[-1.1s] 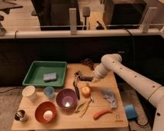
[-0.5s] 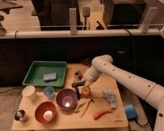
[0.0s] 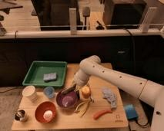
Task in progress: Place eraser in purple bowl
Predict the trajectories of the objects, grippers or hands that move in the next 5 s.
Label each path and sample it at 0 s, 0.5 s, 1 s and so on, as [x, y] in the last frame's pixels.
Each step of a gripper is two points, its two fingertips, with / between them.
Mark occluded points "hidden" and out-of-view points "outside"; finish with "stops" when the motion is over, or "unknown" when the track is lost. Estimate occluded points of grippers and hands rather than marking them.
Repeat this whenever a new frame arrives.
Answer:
black and gray eraser: [69, 90] [66, 94] [67, 96] [68, 97] [69, 98] stops
robot's right gripper: [73, 89]/[73, 88] [72, 96]/[66, 90] [76, 98]/[63, 87] stops

